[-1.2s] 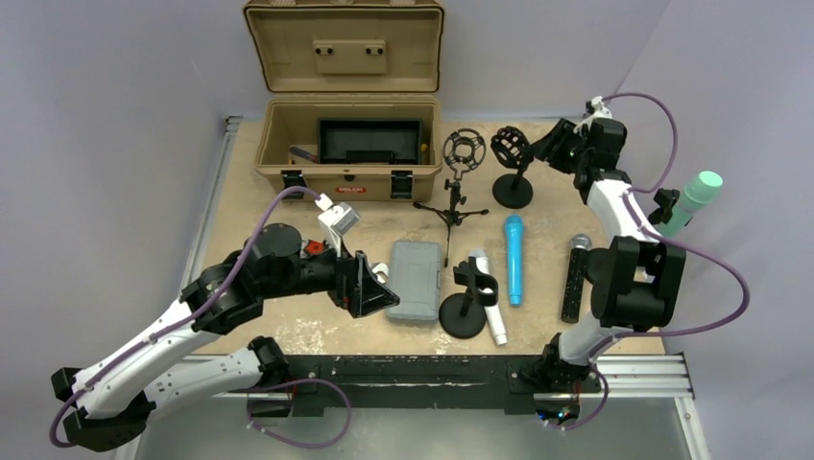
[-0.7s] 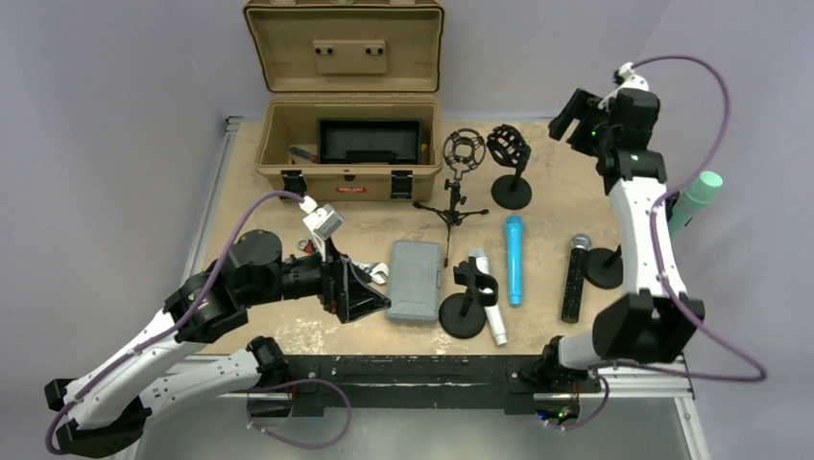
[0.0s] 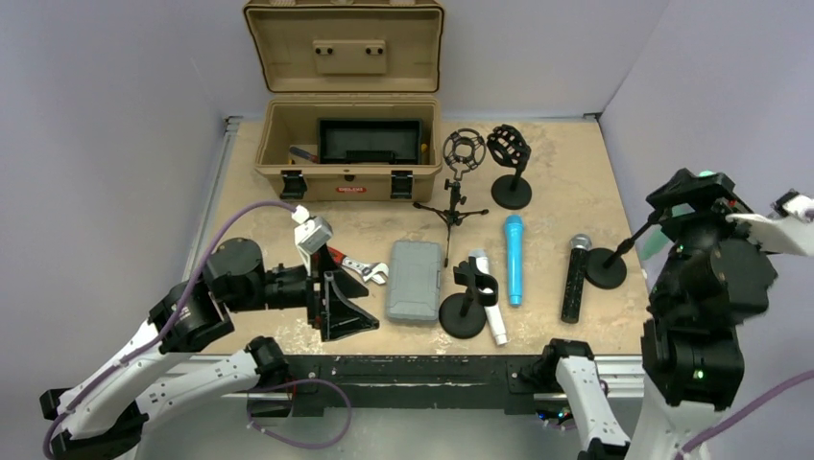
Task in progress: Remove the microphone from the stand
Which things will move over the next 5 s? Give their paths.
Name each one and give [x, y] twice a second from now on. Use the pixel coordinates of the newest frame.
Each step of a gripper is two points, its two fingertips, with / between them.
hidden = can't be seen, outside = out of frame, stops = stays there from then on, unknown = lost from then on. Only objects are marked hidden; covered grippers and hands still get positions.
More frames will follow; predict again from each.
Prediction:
mint green microphone: [686, 208] hidden hidden hidden [602, 196] [580, 187] [567, 183] [563, 182] [562, 182] [578, 172] [600, 189]
tall black round-base mic stand with clip: [627, 243] [627, 243] [627, 243] [617, 236] [567, 229] [538, 227] stops
black microphone with silver head: [575, 278] [575, 278] [575, 278] [569, 277] [526, 279] [511, 280] stops
blue microphone: [514, 259] [514, 259] [514, 259] [514, 259] [497, 259] [485, 260] stops
robot's left gripper: [369, 292]/[379, 321] [361, 297]/[368, 328] [374, 293]/[385, 320] [389, 282]/[402, 307] [410, 264]/[425, 290] [441, 237]/[456, 265] [509, 185]/[525, 221] [530, 173]/[536, 207] [539, 178]/[540, 201] [543, 182]/[544, 194] [545, 181]/[547, 194]
robot's right gripper: [684, 165]/[721, 200] [685, 184]/[716, 219] [689, 178]/[715, 207] [673, 175]/[692, 191] [606, 164]/[628, 171] [567, 165]/[588, 166] [556, 163]/[576, 163] [548, 164]/[567, 162] [549, 164]/[569, 162] [557, 160]/[577, 159] [631, 135]/[656, 143]

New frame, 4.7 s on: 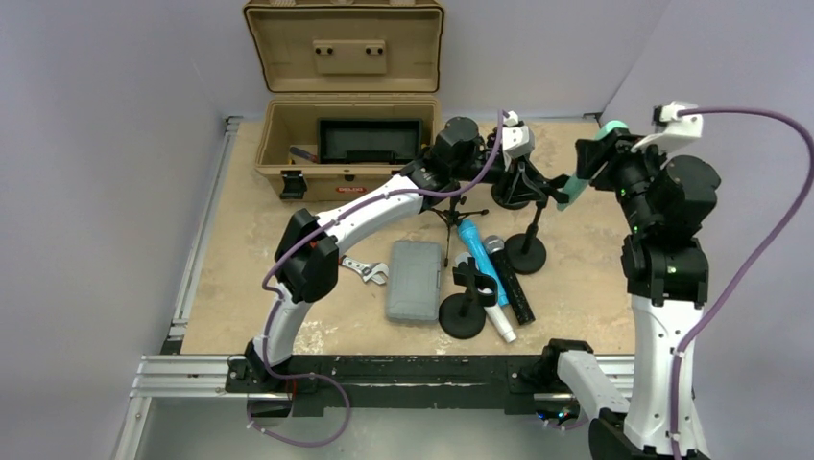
mint green microphone: [591, 163] [608, 212] [600, 251] [563, 270] [561, 278] [557, 268] [564, 277] [572, 285] [579, 294] [591, 315] [617, 332]
robot's left gripper: [545, 182]/[546, 195] [544, 178]/[549, 195] [526, 172]/[543, 202] [427, 185]/[446, 224] [348, 247]/[366, 286] [351, 253]/[368, 290] [353, 258]/[368, 297] [354, 259]/[368, 299] [360, 260]/[375, 299] stops
robot's right gripper: [582, 140]/[604, 143] [617, 171]/[637, 182] [612, 216]/[628, 230] [574, 242]/[585, 256] [567, 251]/[580, 270] [571, 233]/[590, 259] [604, 171]/[630, 193] [564, 176]/[586, 189] [561, 179]/[571, 185] [552, 207]/[561, 215] [556, 197]/[578, 212]

